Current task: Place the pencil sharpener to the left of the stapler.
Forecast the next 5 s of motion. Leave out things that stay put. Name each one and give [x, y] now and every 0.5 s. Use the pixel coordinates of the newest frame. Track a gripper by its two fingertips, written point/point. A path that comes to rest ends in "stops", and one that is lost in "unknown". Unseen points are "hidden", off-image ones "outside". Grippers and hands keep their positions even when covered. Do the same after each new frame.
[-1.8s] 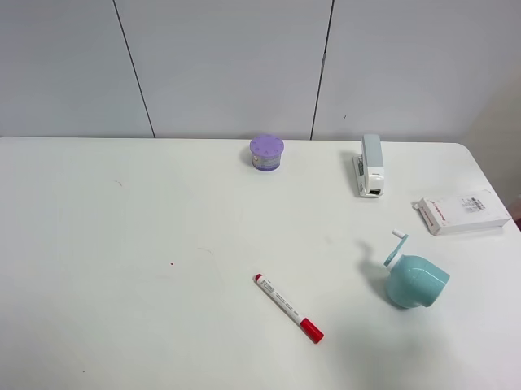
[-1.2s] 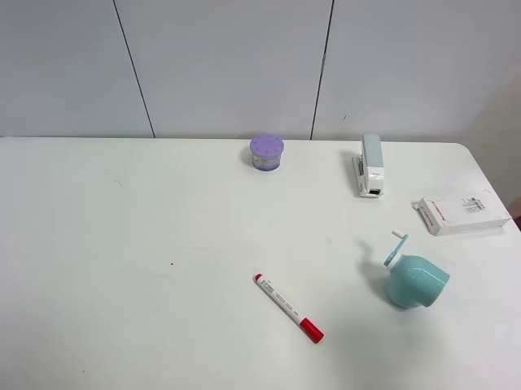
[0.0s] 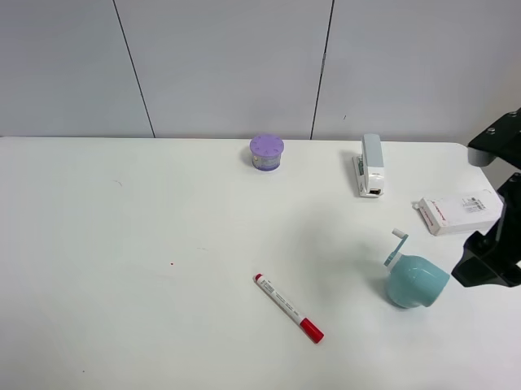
teal hand-crank pencil sharpener: [415, 279] [415, 279] [415, 279] [415, 279] [415, 279] [415, 279] [415, 279] [417, 291] [421, 218] [385, 174] [340, 149]
black robot gripper: [457, 280]/[467, 270] [451, 292]/[466, 274] [434, 296]/[453, 274] [414, 286]/[440, 260] [404, 298]/[436, 266] [397, 308]/[432, 270] [393, 312]/[430, 274] [405, 319]/[431, 285] [404, 242]/[437, 211] [367, 192]/[401, 168] [326, 165]/[359, 144]

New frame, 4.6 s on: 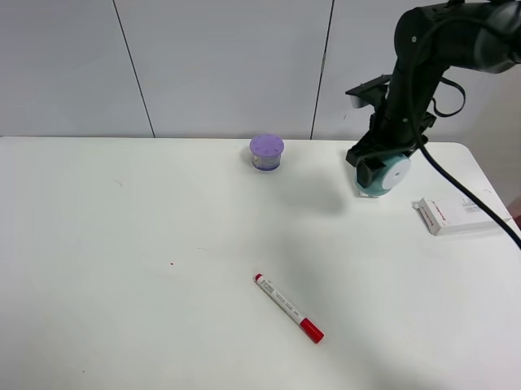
teal hand-crank pencil sharpener: [381, 169] [339, 150] [331, 158] [331, 166] stops
black robot gripper: [363, 186]/[396, 163] [325, 166]/[357, 145] [316, 173]/[348, 154] [316, 181]/[348, 162] [315, 186]/[349, 165] [310, 188]/[353, 164] [309, 165]/[350, 146] [292, 103]/[346, 83] [416, 166]/[463, 150] outside outside

